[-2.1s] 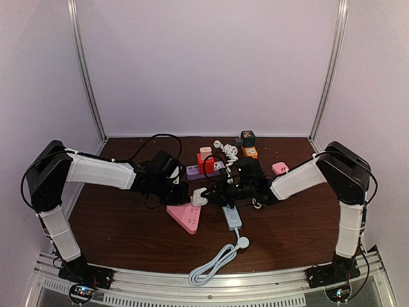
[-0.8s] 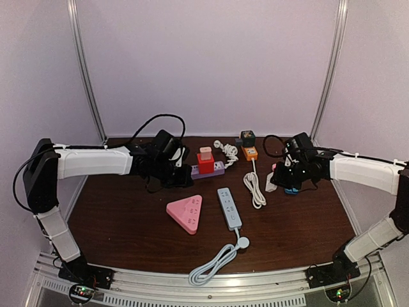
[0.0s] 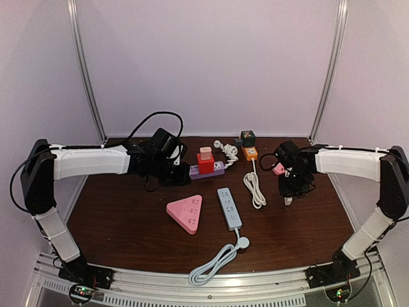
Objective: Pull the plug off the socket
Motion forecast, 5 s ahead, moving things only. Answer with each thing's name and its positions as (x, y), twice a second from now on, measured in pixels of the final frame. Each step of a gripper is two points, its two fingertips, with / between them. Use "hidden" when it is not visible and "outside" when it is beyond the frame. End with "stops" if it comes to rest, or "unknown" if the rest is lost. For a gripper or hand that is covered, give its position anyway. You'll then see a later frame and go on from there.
red cube socket: (205, 164) (205, 164) (205, 164) (205, 164) (205, 164) (205, 164) (208, 169) (211, 176) (213, 181) stops
purple power strip: (205, 171) (205, 171) (205, 171) (205, 171) (205, 171) (205, 171) (207, 176) (210, 182) (211, 187) stops
robot's left gripper: (190, 182)/(190, 182) (189, 181)/(189, 181) (187, 179)/(187, 179) (174, 179)/(175, 179) (167, 178)/(167, 178) (167, 179)/(167, 179) (167, 179)/(167, 179) (170, 179)/(170, 179) (177, 182)/(177, 182) (189, 186)/(190, 186) (194, 183)/(194, 183)
robot's right gripper: (286, 194)/(289, 194) (281, 197)/(290, 196) (266, 184)/(279, 183) (225, 160)/(244, 160) (199, 149)/(217, 148) (201, 153)/(214, 152) (202, 153)/(212, 152) (207, 161)/(218, 159) (208, 172)/(218, 169) (206, 174)/(219, 171) (205, 171)/(222, 168)

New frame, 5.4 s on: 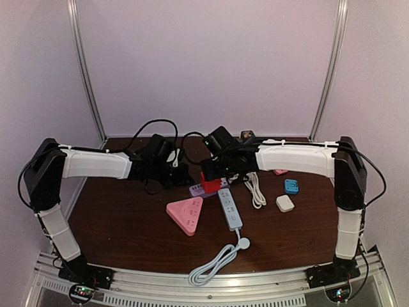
robot's left gripper: (194, 183)/(194, 183) (194, 183)/(194, 183) (196, 177)/(196, 177) (201, 174)/(201, 174) (203, 172)/(203, 172) (206, 171)/(206, 171) (206, 171)/(206, 171) (207, 172)/(207, 172) (207, 173)/(207, 173) (206, 172)/(206, 172) (210, 174)/(210, 174)
robot's right gripper: (204, 172)/(220, 168) (205, 171)/(215, 168) (205, 171)/(215, 168) (205, 171)/(216, 169) (206, 172)/(217, 170) (206, 171)/(217, 170) (207, 172)/(217, 170) (208, 171)/(219, 169) (208, 170)/(219, 168) (215, 162)/(226, 160) (252, 152)/(263, 154)

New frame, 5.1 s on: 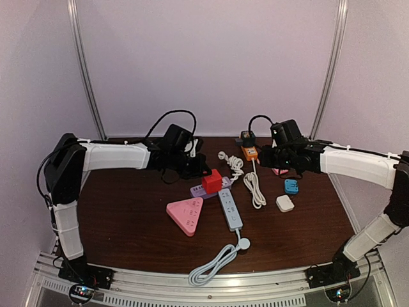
peach charger plug: (262, 159) (278, 191) (279, 215) (278, 220) stops
robot's left gripper: (211, 174)/(211, 174) (216, 180)/(216, 180) (215, 182)/(215, 182) (215, 182)/(215, 182) (212, 182)/(212, 182) (210, 182)/(210, 182) (207, 183)/(207, 183) (192, 185)/(192, 185) (188, 184)/(188, 184) (190, 184)/(190, 184) (191, 187)/(191, 187)
robot's right gripper: (259, 157)/(269, 159) (278, 187)/(288, 189) (273, 217)/(283, 218) (273, 218)/(283, 219) (271, 217)/(282, 218) (268, 218)/(282, 219) (256, 203)/(273, 203) (219, 180)/(239, 177) (202, 180)/(221, 175) (203, 179)/(217, 175) (200, 178)/(217, 174)

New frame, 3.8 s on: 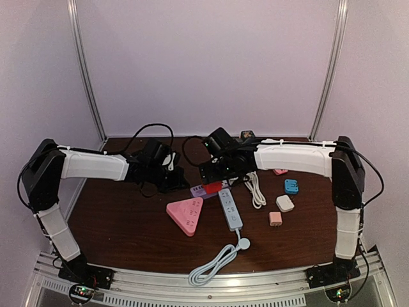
red cube socket: (212, 182) (210, 181) (209, 181) (208, 180) (208, 180) (208, 180) (207, 174) (204, 164) (205, 158) (199, 151) (192, 158)
robot's left gripper: (188, 186)/(188, 186) (188, 185)/(188, 185) (190, 184)/(190, 184) (192, 189)/(192, 189) (195, 190)/(195, 190) (198, 188)/(198, 188) (198, 189)/(198, 189) (197, 189)/(197, 189) (193, 191)/(193, 191) (183, 188)/(184, 188) (178, 182)/(179, 182)
robot's right gripper: (203, 176)/(223, 172) (202, 180)/(219, 175) (200, 178)/(215, 174) (200, 180)/(217, 176) (201, 180)/(215, 176) (201, 179)/(215, 176) (200, 180)/(214, 176) (197, 162)/(212, 159) (198, 159)/(213, 157) (202, 145)/(214, 148) (188, 158)/(197, 163)

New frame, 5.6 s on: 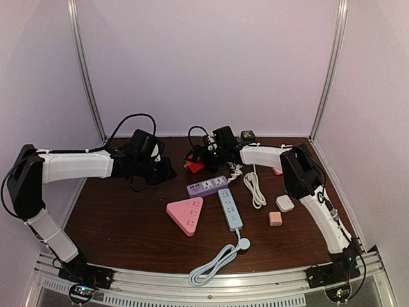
orange power strip: hidden (249, 150) (249, 150) (249, 150) (249, 150) (255, 157) (262, 169) (259, 176) (256, 182) (253, 182) (251, 182)
dark green cube socket: (248, 139) (248, 139) (248, 139) (248, 139) (248, 139) (254, 146) (261, 158) (260, 165) (258, 171) (254, 171) (252, 171)
small dark grey plug: (238, 142) hidden (238, 142) (238, 142) (239, 142) (244, 149) (251, 160) (249, 167) (247, 174) (243, 174) (242, 174)
robot's left gripper: (175, 176)/(176, 175) (181, 171)/(182, 170) (182, 167)/(183, 166) (182, 165)/(183, 164) (185, 166)/(186, 165) (190, 170)/(191, 170) (208, 173)/(209, 173) (227, 177)/(228, 176) (235, 182)/(240, 177) (236, 181)/(243, 173) (240, 179)/(244, 173)
robot's right gripper: (187, 158)/(202, 166) (205, 138)/(225, 140) (243, 127)/(262, 128) (242, 130)/(258, 129) (242, 137)/(256, 136) (248, 142)/(260, 142) (255, 159)/(267, 158) (255, 169)/(268, 169) (250, 168)/(263, 168) (247, 168)/(260, 169) (245, 168)/(258, 169)

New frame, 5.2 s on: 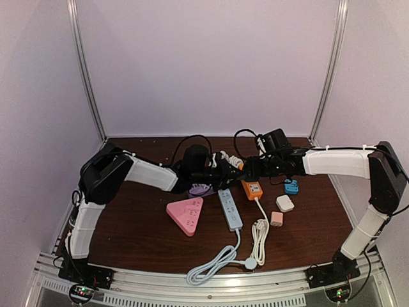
small dark grey plug: (241, 175) (239, 175) (237, 177) (234, 179) (225, 181) (185, 165) (171, 173) (169, 176) (168, 180) (168, 184) (168, 185)
robot's left gripper: (240, 180)/(243, 174) (239, 180)/(242, 175) (237, 182)/(239, 177) (234, 183)/(236, 178) (225, 185)/(228, 180) (181, 169)/(184, 165) (169, 176)/(172, 173) (168, 181)/(172, 177) (167, 183)/(171, 179) (164, 186)/(171, 180) (158, 186)/(169, 178)
robot's right gripper: (244, 169)/(257, 169) (244, 169)/(258, 169) (243, 171)/(256, 170) (241, 171)/(254, 171) (253, 170)/(266, 169) (251, 169)/(264, 169) stops

